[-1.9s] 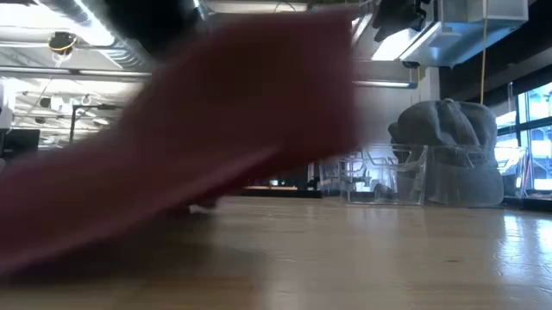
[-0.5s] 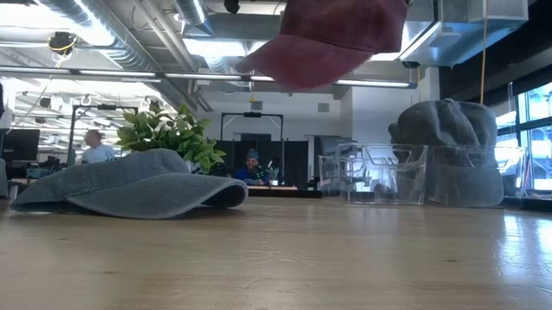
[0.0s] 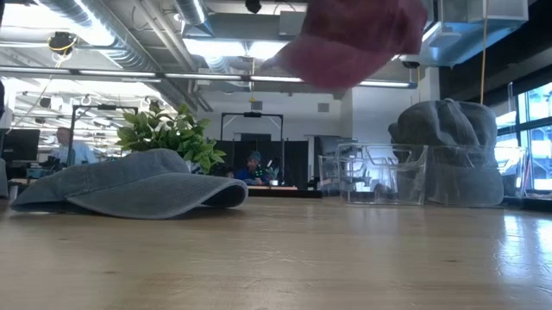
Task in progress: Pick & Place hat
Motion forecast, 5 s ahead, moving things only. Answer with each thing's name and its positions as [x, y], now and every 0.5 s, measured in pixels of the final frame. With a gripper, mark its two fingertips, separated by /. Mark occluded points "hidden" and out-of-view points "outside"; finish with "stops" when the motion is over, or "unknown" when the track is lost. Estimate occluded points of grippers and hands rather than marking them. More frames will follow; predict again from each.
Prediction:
maroon baseball cap: [347, 38] [345, 35] [349, 32] [354, 42] [360, 71] [362, 115] [347, 109] [354, 119] [357, 132] [360, 149] [355, 160]
robot's left gripper: outside outside outside outside outside [303, 3]/outside [300, 15]/[304, 13] [300, 18]/[304, 16] stops
robot's right gripper: outside/[349, 11] outside/[353, 11] outside [365, 4]/[365, 4] [369, 37]/[369, 37] [356, 90]/[356, 90] [348, 80]/[348, 80] [354, 90]/[354, 90] [357, 106]/[357, 106] [362, 119]/[362, 119] [365, 118]/[363, 110]

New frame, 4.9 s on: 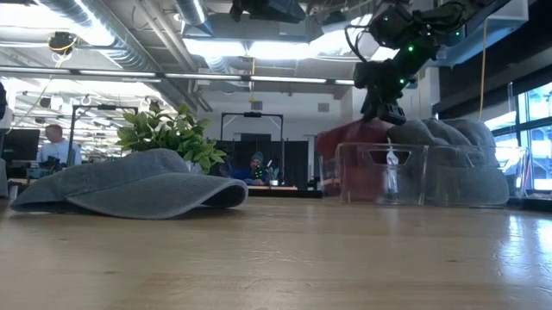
gray baseball cap: [131, 185] [131, 185] [131, 185] [131, 185] [133, 185] [135, 186] [133, 186] [130, 186] [227, 153] [265, 125] [287, 98]
robot's left gripper: [299, 21]/[303, 19] [295, 27]/[298, 21] [149, 81]/[155, 78] [64, 159]/[74, 158] [68, 177]/[83, 176] [61, 183]/[89, 181] [58, 208]/[85, 208] [82, 206]/[83, 206] [186, 110]/[187, 110] [267, 11]/[267, 11] outside
robot's right gripper: [363, 121]/[362, 115] [351, 61]/[355, 54] [340, 19]/[342, 27] [334, 14]/[335, 23] [333, 14]/[334, 23] [333, 14]/[334, 23] [332, 12]/[333, 21] [332, 10]/[333, 19] outside/[331, 5] outside outside

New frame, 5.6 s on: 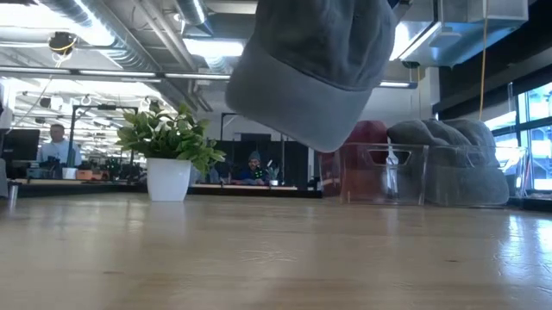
gray baseball cap: [314, 65] [316, 63] [323, 58] [361, 63] [406, 70] [441, 87] [456, 112] [461, 126] [466, 139] [467, 144] [467, 144]
robot's left gripper: outside outside outside outside outside outside outside [269, 0]/outside [268, 1]/outside [232, 36]/[235, 34] [86, 102]/[92, 101]
robot's right gripper: outside outside outside outside [447, 19]/[447, 19] [449, 40]/[449, 40] [473, 74]/[473, 74] [494, 110]/[494, 110] [489, 107]/[489, 104] [477, 80]/[483, 78] [410, 29]/[416, 38]

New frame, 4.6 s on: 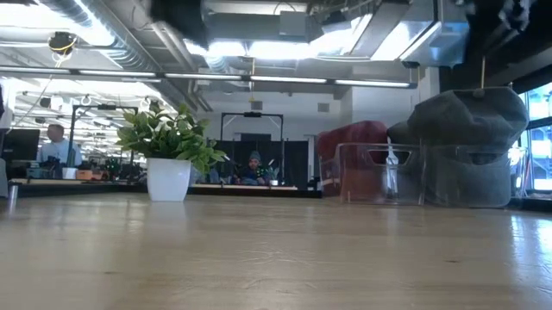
gray baseball cap: hidden hidden hidden hidden [5, 185] [10, 186] [121, 139] [272, 60] [334, 27] [345, 12] hidden
robot's left gripper: [207, 53]/[210, 50] [29, 103]/[34, 104] outside outside outside outside [92, 107]/[92, 107] [242, 41]/[242, 41] outside outside outside
robot's right gripper: [464, 64]/[472, 66] [408, 32]/[413, 41] [401, 45]/[405, 51] [396, 52]/[401, 57] [392, 50]/[396, 55] [384, 44]/[389, 50] [372, 28]/[376, 38] [376, 5]/[377, 29] outside/[367, 17] outside outside

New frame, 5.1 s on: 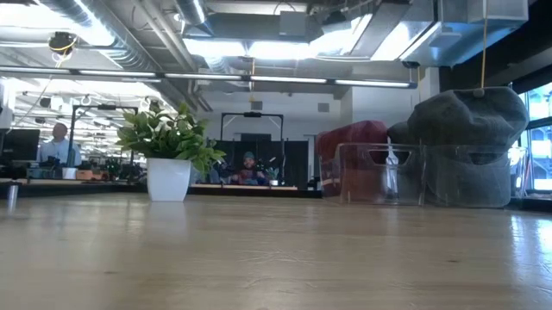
gray baseball cap: [467, 144] [467, 144] [467, 144] [467, 144] [467, 144] [467, 144] [467, 144] [468, 146] [468, 150] [469, 153] [469, 155]
gray baseball cap: hidden hidden hidden hidden hidden [444, 41] [443, 63] [445, 82] [443, 86] [440, 90] [450, 100]
robot's left gripper: outside outside outside outside outside outside outside outside [282, 37]/[286, 32] [367, 14]/[371, 6] [385, 71]/[390, 65]
robot's right gripper: outside outside outside outside outside outside [437, 19]/[437, 19] [442, 46]/[441, 46] [450, 53]/[450, 51] [451, 56]/[450, 54] [454, 65]/[453, 64]

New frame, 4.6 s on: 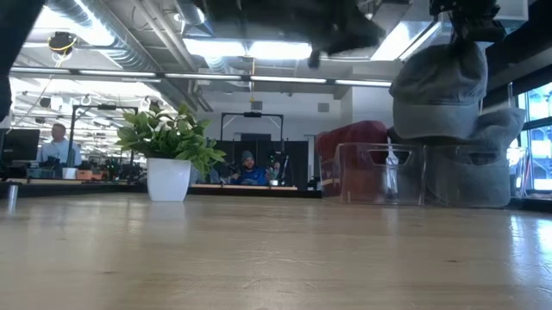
gray baseball cap: [440, 91] [452, 103] [461, 112] [455, 110] [448, 108] [441, 115] [441, 115] [440, 116] [439, 117] [466, 99] [481, 110]
robot's left gripper: [378, 37]/[384, 30] [384, 72]/[390, 66] [340, 69]/[344, 66] [332, 71]/[336, 69] [333, 71]/[337, 68] [330, 76]/[333, 73] stops
robot's right gripper: [451, 58]/[451, 57] [455, 67]/[455, 66] [493, 110]/[492, 109] [476, 96]/[475, 95] [458, 71]/[461, 69] [436, 57]/[434, 58] [442, 92]/[439, 89] [435, 99]/[433, 98] [432, 109]/[432, 109] [454, 71]/[454, 71] [471, 100]/[471, 100]

